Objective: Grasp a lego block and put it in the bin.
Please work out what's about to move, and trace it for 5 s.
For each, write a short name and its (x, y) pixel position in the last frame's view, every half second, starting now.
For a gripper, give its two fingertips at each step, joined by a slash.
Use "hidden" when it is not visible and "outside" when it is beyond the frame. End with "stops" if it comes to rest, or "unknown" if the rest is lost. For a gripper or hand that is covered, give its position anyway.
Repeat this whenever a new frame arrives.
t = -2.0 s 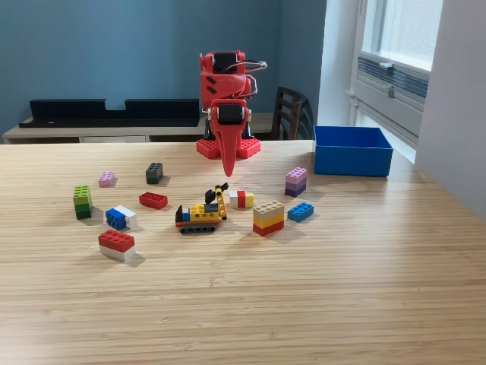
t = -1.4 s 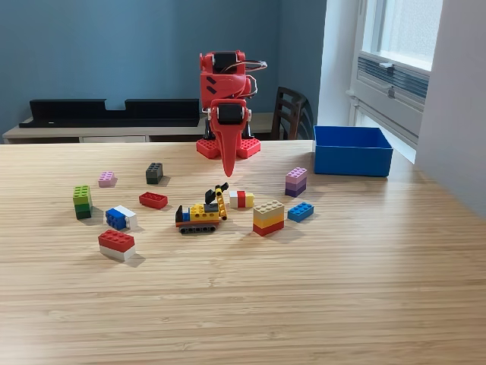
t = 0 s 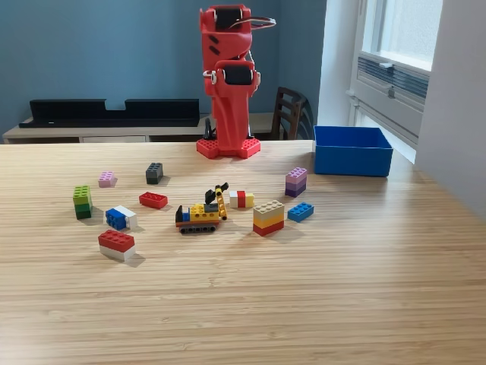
tan, yellow and red lego stack: (268, 218) (268, 218) (268, 218) (268, 218) (269, 209) (271, 186) (273, 163) (314, 136) (357, 117) (365, 136) (374, 154)
gripper: (236, 149)/(240, 145) (239, 160)/(251, 160) (247, 191)/(262, 202) (264, 219)/(282, 235) (274, 227)/(277, 230) (272, 225)/(275, 228) (275, 185)/(277, 188) (331, 139)/(336, 140) (358, 120)/(364, 120) (353, 121)/(362, 121) (351, 123)/(370, 123)

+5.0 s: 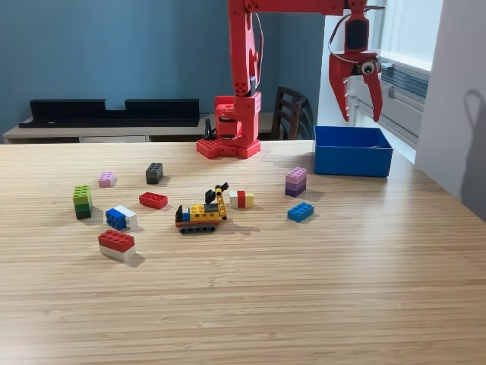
gripper: (351, 123)/(370, 123) (342, 132)/(343, 132) (300, 143)/(300, 143) (248, 148)/(248, 148) (230, 159)/(230, 159) (178, 161)/(178, 161) (143, 160)/(136, 159) (127, 189)/(95, 190) (129, 224)/(94, 231) (135, 241)/(107, 247) (123, 246)/(103, 250)

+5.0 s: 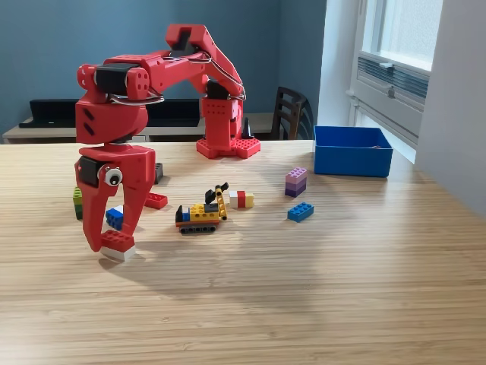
red and white lego stack: (118, 246) (115, 245) (122, 243) (175, 198) (284, 126) (347, 112) (350, 106) (336, 150) (333, 152) stops
gripper: (123, 246)/(103, 250) (114, 244)/(105, 245) (127, 246)/(119, 249) (169, 201)/(163, 203) (267, 132)/(266, 133) (342, 117)/(347, 118) (345, 112)/(351, 113) (339, 117)/(369, 123) (346, 115)/(349, 115) (269, 131)/(269, 131) (216, 138)/(216, 138)

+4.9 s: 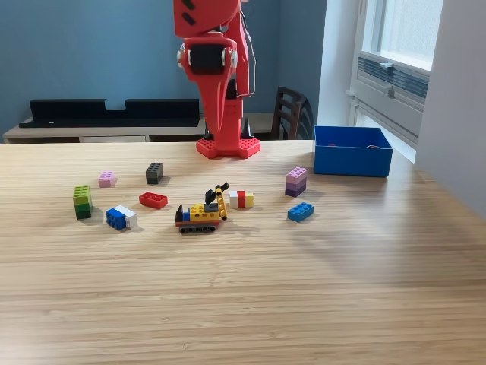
white, red and yellow lego stack: (241, 199) (241, 199) (241, 199) (241, 199) (241, 199) (241, 199) (241, 199) (241, 199) (241, 199) (244, 197) (249, 187)
gripper: (217, 136)/(217, 136) (214, 138)/(214, 138) (209, 140)/(209, 140) (209, 147)/(209, 147) (233, 164)/(233, 164) (241, 171)/(243, 178) (241, 171)/(245, 180) (242, 185)/(246, 192) (235, 201)/(236, 212) (234, 204)/(234, 207) (235, 196)/(234, 199)

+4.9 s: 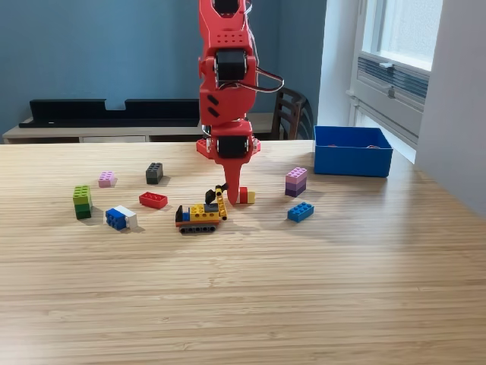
white, red and yellow lego stack: (243, 195) (274, 152) (320, 128) (357, 108) hidden hidden hidden hidden hidden hidden hidden
gripper: (234, 201)/(234, 204) (260, 159)/(260, 161) (334, 137)/(339, 138) (352, 114)/(358, 114) (350, 117)/(371, 119) (342, 125)/(342, 125) (249, 145)/(249, 145) (223, 147)/(223, 147) (219, 151)/(219, 151) (183, 156)/(183, 156) (136, 155)/(136, 155)

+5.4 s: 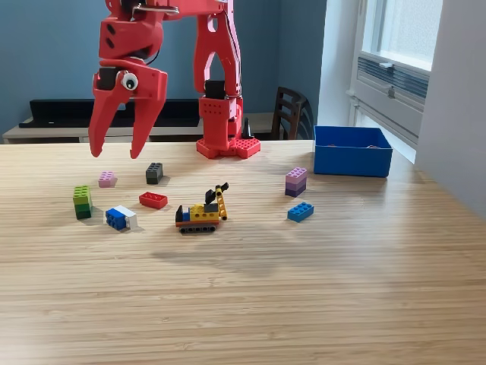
blue and white lego stack: (121, 217) (121, 217) (121, 217) (120, 217) (121, 215) (172, 187) (256, 144) (327, 113) (357, 103) (351, 120) (342, 151)
gripper: (132, 162)/(104, 161) (142, 202)/(114, 210) (138, 213)/(109, 222) (132, 221)/(111, 228) (125, 221)/(113, 224) (141, 208)/(130, 212) (211, 151)/(204, 154) (336, 119)/(341, 120) (353, 107)/(362, 108) (349, 108)/(364, 110) (349, 109)/(351, 109)

